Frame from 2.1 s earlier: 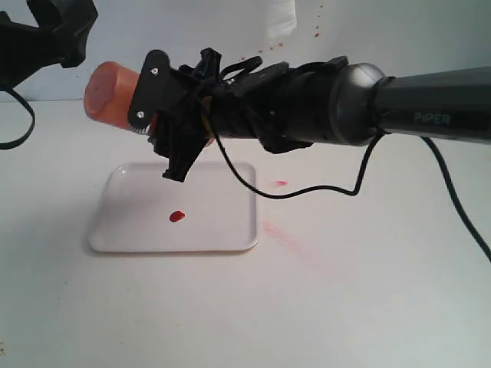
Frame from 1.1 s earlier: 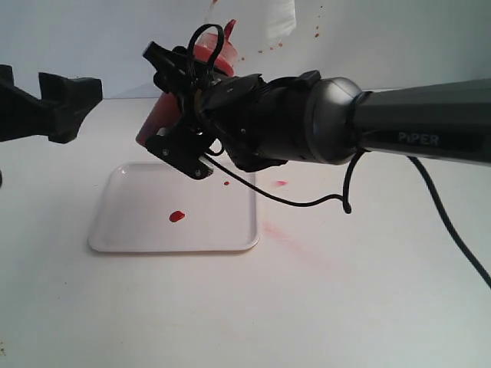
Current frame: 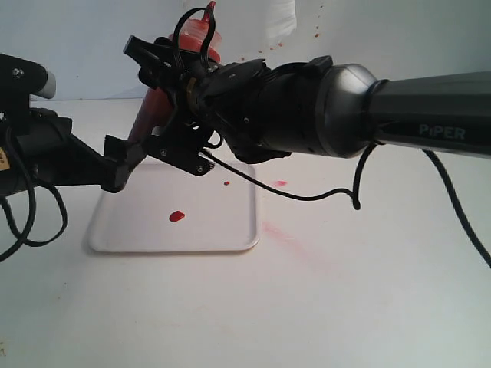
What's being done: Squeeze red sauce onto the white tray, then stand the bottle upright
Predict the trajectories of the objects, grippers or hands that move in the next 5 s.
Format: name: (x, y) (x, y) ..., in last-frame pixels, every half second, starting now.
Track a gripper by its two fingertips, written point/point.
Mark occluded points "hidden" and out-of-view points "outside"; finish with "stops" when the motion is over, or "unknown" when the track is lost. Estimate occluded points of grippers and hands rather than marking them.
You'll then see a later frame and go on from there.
red sauce squeeze bottle: (176, 92) (175, 90) (173, 90) (173, 90) (168, 91) (160, 95) (156, 99) (154, 102) (155, 102) (152, 89) (147, 79)
robot's left gripper: (75, 127)/(146, 148) (26, 113)/(106, 123) (61, 133)/(113, 136) (106, 123)/(133, 115) (110, 123)/(136, 116) (138, 136)/(162, 130) (134, 135)/(161, 130) (139, 137)/(157, 133) (142, 132)/(158, 129) (139, 120)/(157, 116) (127, 90)/(149, 89)
robot's right gripper: (195, 86)/(152, 60) (196, 86)/(153, 59) (195, 87)/(154, 57) (194, 88)/(153, 58) (191, 90)/(150, 60) (183, 95)/(141, 66) (175, 99)/(132, 71) (171, 102)/(128, 74) (169, 104)/(128, 73) (164, 112)/(123, 65) (173, 103)/(143, 48)

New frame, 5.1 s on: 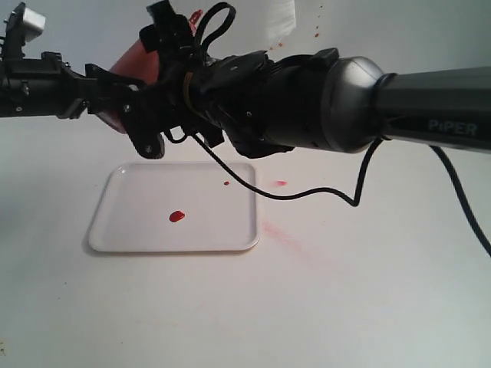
red sauce squeeze bottle: (147, 77) (131, 67) (131, 67) (127, 73) (106, 82) (91, 97) (88, 97) (89, 98) (92, 101) (93, 103) (94, 105)
robot's left gripper: (121, 87)/(143, 85) (98, 68)/(116, 67) (94, 66)/(111, 67) (97, 74)/(112, 79) (101, 104)/(113, 118) (98, 113)/(114, 131) (92, 111)/(111, 129) (92, 112)/(111, 132) (97, 115)/(114, 136) (98, 117)/(114, 138) (100, 120)/(115, 141)
robot's right gripper: (179, 99)/(154, 41) (169, 101)/(218, 79) (173, 81)/(215, 103) (163, 87)/(198, 111) (127, 68)/(165, 87) (123, 91)/(161, 107) (110, 108)/(153, 109) (86, 106)/(137, 89) (66, 90)/(121, 65) (57, 88)/(115, 60) (44, 91)/(102, 62)

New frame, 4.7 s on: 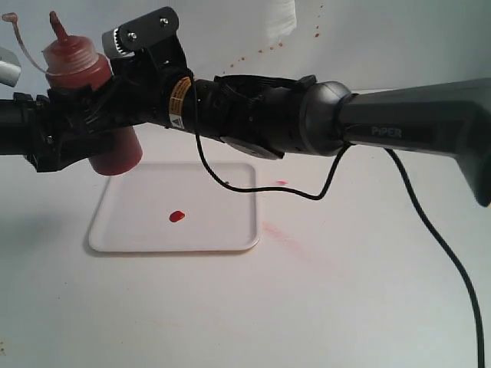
red sauce squeeze bottle: (94, 104) (94, 105) (95, 105) (215, 92) (305, 103) (331, 149) (333, 170) (335, 175) (336, 176) (335, 179) (334, 184)
robot's left gripper: (98, 119)/(114, 140) (100, 120)/(115, 141) (100, 120)/(115, 141) (104, 112)/(118, 137) (104, 114)/(118, 135) (107, 126)/(116, 143) stops
robot's right gripper: (50, 91)/(108, 63) (48, 98)/(103, 71) (50, 94)/(94, 72) (148, 64)/(182, 38) (283, 88)/(313, 63) (301, 152)/(327, 125) (304, 162)/(330, 139) (302, 163)/(329, 141) (295, 166)/(330, 137) (292, 168)/(325, 143) (302, 184)/(333, 144)

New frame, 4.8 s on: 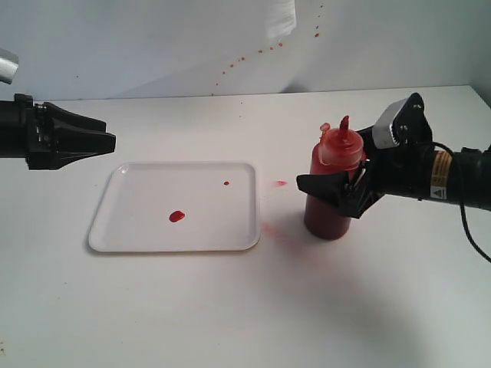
robot's left gripper: (107, 129)/(116, 143) (107, 129)/(116, 143) (107, 129)/(116, 143) (93, 82)/(108, 94) outside outside (91, 144)/(91, 144) outside outside outside outside
robot's right gripper: (297, 181)/(328, 143) (305, 178)/(338, 139) (331, 180)/(367, 136) (389, 128)/(450, 93) outside outside (483, 136)/(483, 136) outside outside outside outside

